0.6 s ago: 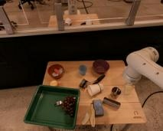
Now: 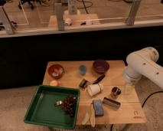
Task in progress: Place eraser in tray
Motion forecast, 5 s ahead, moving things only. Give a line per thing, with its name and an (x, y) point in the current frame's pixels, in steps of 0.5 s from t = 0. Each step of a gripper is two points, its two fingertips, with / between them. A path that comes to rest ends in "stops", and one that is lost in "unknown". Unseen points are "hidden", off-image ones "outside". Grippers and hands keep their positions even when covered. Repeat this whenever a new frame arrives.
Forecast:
robot's right gripper: (126, 95)/(121, 76) (126, 95)/(121, 76) (126, 95)/(121, 76) (126, 95)/(121, 76) (128, 97)/(122, 79) (131, 104)/(124, 84) (128, 108)/(121, 88) (122, 115)/(118, 94) (119, 117)/(115, 97) (116, 118)/(113, 98) (113, 117)/(110, 98)

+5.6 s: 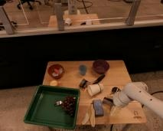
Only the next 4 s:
black and gray eraser: (112, 103) (110, 103) (105, 102) (92, 100) (73, 100) (50, 107) (48, 108) (49, 110) (55, 119)
robot's right gripper: (110, 116)/(107, 98) (108, 111)/(105, 100) (104, 105)/(103, 103) (94, 100)/(93, 99) (73, 102)/(72, 101) (51, 109)/(50, 108) (50, 114)/(42, 107) (56, 118)/(38, 102) (56, 118)/(39, 102)

